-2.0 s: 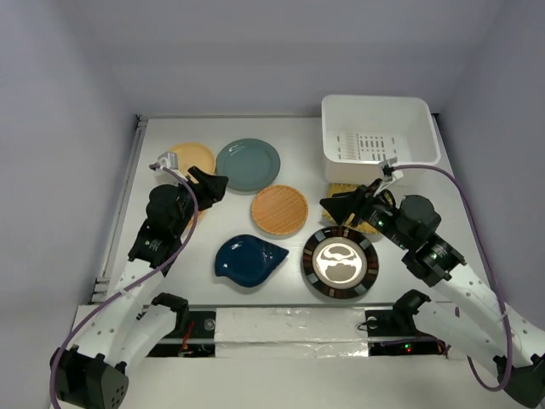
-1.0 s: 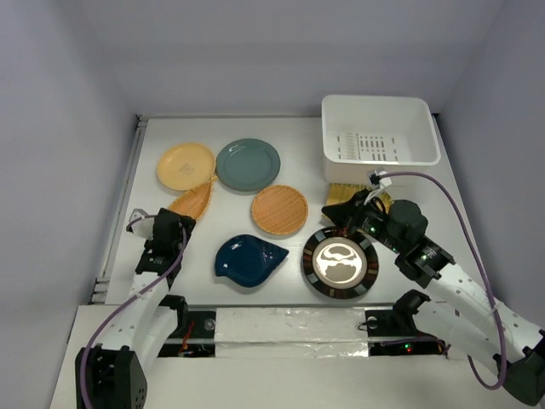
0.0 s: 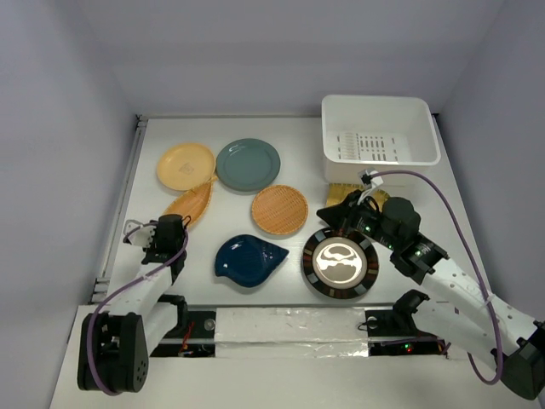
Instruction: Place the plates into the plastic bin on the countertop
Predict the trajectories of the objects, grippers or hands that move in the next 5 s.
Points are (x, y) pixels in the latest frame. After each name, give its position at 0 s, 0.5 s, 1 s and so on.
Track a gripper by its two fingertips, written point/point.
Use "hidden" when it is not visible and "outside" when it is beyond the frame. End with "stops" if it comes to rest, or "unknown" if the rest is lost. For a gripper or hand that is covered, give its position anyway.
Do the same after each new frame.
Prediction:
fish-shaped wicker plate: (188, 207) (196, 213) (193, 193) (238, 203) (253, 211) (260, 213) (353, 125) (382, 122) (376, 142) (374, 153) (377, 153)
robot's left gripper: (170, 237)/(173, 226) (169, 229)/(170, 226) (165, 208)/(167, 205) (209, 199)/(212, 198) (231, 197)/(233, 197) (231, 198)/(237, 199) (228, 197)/(238, 199) (228, 200)/(239, 202) (230, 202)/(240, 204) (231, 200)/(235, 201) (225, 199)/(228, 199)
robot's right gripper: (316, 212)/(316, 212) (316, 212)/(316, 212) (298, 213)/(313, 206) (288, 184)/(306, 173) (272, 201)/(283, 193) (269, 201)/(269, 201) (362, 127)/(362, 127) (393, 131)/(393, 131) (393, 132)/(395, 144) (342, 159)/(342, 159) (305, 205)/(315, 208)

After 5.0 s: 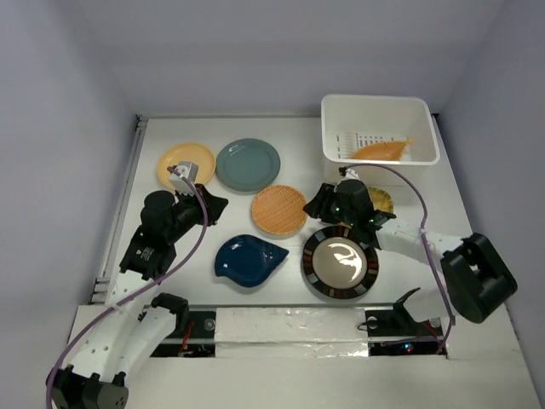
round wicker plate: (279, 210) (279, 209) (278, 204) (304, 166) (360, 131) (354, 143) stops
dark blue leaf-shaped plate: (250, 261) (250, 261) (250, 261) (250, 261) (250, 261) (250, 261) (250, 261) (249, 260) (247, 258) (245, 256) (296, 163)
robot's right gripper: (304, 207)/(314, 210) (302, 214)/(310, 217) (303, 205)/(303, 205) (333, 163)/(333, 163) (389, 125)/(389, 125) (383, 133)/(394, 143) (311, 171)/(311, 171) (271, 232)/(287, 226) (252, 250)/(260, 244) (254, 249)/(254, 249) (324, 141)/(325, 141)

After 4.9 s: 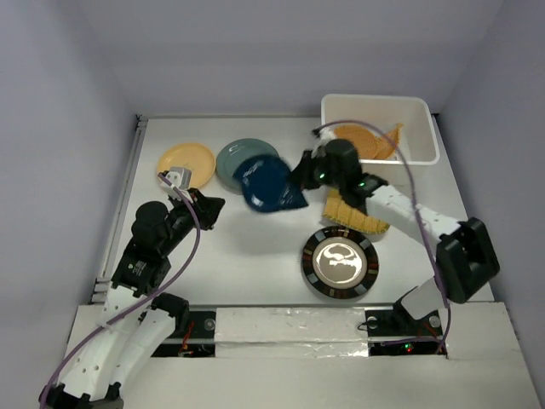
dark blue leaf-shaped plate: (269, 183) (368, 111) (368, 133) (365, 139) (364, 142) (364, 142) (363, 142) stops
yellow-green bamboo tray: (358, 208) (358, 208) (358, 208) (358, 208) (358, 208) (358, 208) (358, 208) (360, 209) (362, 210) (364, 175) (368, 131)
robot's left gripper: (220, 198)/(224, 199) (224, 200)/(227, 201) (224, 201)/(228, 202) (225, 201)/(228, 202) (225, 201)/(228, 202) (226, 202)/(229, 204) (218, 206)/(222, 208) (211, 208)/(215, 210) (212, 209)/(216, 211) (218, 207)/(222, 208) (220, 204)/(224, 206)
robot's right gripper: (288, 176)/(288, 176) (387, 114)/(388, 114) (386, 132)/(386, 132) (377, 139)/(386, 143) (389, 112)/(389, 112) (389, 197)/(395, 204) (388, 212)/(398, 221) (382, 214)/(384, 215) (387, 215)/(388, 215) (385, 172)/(386, 172) (395, 130)/(396, 130)

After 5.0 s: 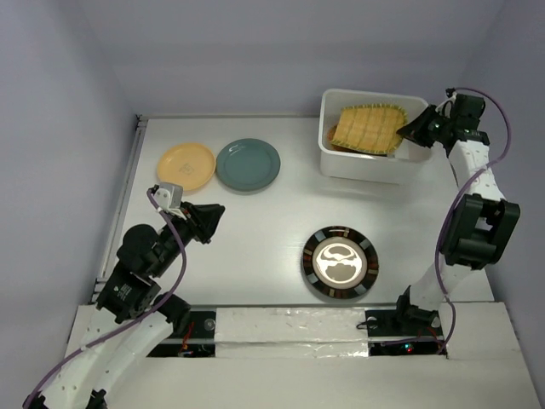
yellow-green bamboo tray: (369, 129) (366, 137) (361, 133) (357, 129) stops
beige plate with dark striped rim: (340, 262) (340, 262) (340, 262) (340, 262) (340, 262) (335, 260) (318, 248) (305, 233) (301, 229) (331, 139) (346, 128)
robot's left gripper: (220, 204)/(224, 205) (220, 203)/(224, 205) (219, 203)/(224, 205) (247, 212)/(251, 213) (290, 252)/(302, 254) (314, 254)/(316, 254) (283, 223)/(285, 223) (272, 218)/(274, 218) (267, 212)/(272, 213) (234, 203)/(245, 204) (229, 218)/(241, 218)
robot's right gripper: (398, 131)/(398, 132) (396, 143)/(397, 145) (409, 127)/(414, 131) (351, 201)/(351, 201) (351, 201)/(351, 201) (346, 218)/(346, 218) (343, 216)/(359, 215) (332, 223)/(346, 221) (326, 224)/(326, 224) (353, 143)/(353, 143) (389, 127)/(389, 127)

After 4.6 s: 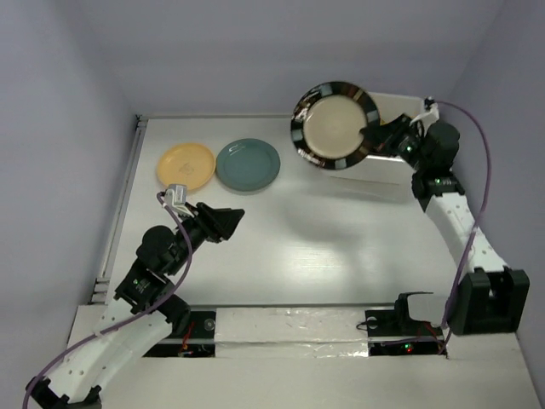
beige plate with dark striped rim: (336, 125) (347, 129) (359, 132) (365, 135) stops
teal round plate: (248, 164) (248, 164) (248, 164) (248, 164) (248, 164) (248, 164) (251, 159) (253, 175) (260, 195) (261, 209) (263, 211)
robot's left gripper: (232, 208)/(243, 209) (230, 219)/(241, 219) (232, 216)/(244, 215) (230, 211)/(246, 206) (220, 199)/(233, 187) (237, 190)/(243, 181) (239, 180)/(240, 177) (238, 190)/(239, 188) (238, 205)/(239, 203) (238, 220)/(239, 218) (238, 214)/(239, 213)
robot's right gripper: (363, 128)/(364, 128) (389, 132)/(389, 132) (388, 136)/(391, 139) (399, 123)/(415, 140) (399, 162)/(399, 162) (362, 180)/(363, 180) (359, 179)/(361, 179) (338, 194)/(349, 195) (303, 214)/(315, 221) (286, 213)/(295, 223) (285, 215)/(291, 224)

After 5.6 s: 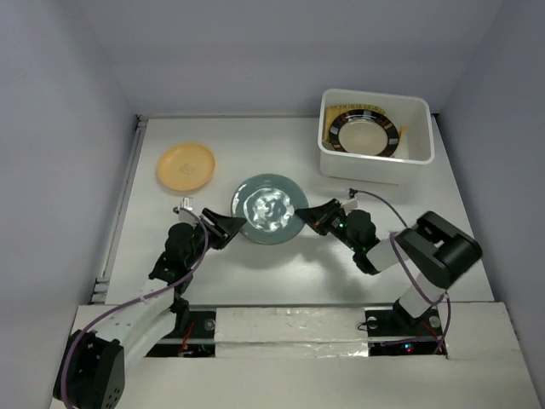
teal round plate: (270, 209) (327, 141) (364, 120) (374, 130) (363, 135) (359, 135) stops
yellow round plate: (186, 166) (186, 166) (186, 166) (186, 166) (186, 166) (205, 163) (231, 163) (255, 172) (285, 156) (334, 132) (366, 129)
robot's left gripper: (239, 224)/(243, 217) (212, 185)/(221, 175) (184, 200)/(191, 185) (173, 190)/(180, 170) (178, 196)/(184, 180) (183, 187)/(183, 184) (215, 182)/(216, 180) (228, 192)/(229, 190) (228, 203)/(240, 198) (198, 199)/(222, 198) (192, 205)/(218, 202)
robot's right gripper: (295, 211)/(295, 211) (350, 145)/(350, 145) (393, 130)/(393, 131) (398, 134)/(399, 137) (403, 120)/(412, 138) (396, 133)/(396, 133) (304, 165)/(321, 167) (281, 180)/(297, 179) (308, 163)/(309, 163) (391, 120)/(391, 121) (395, 118)/(409, 136)

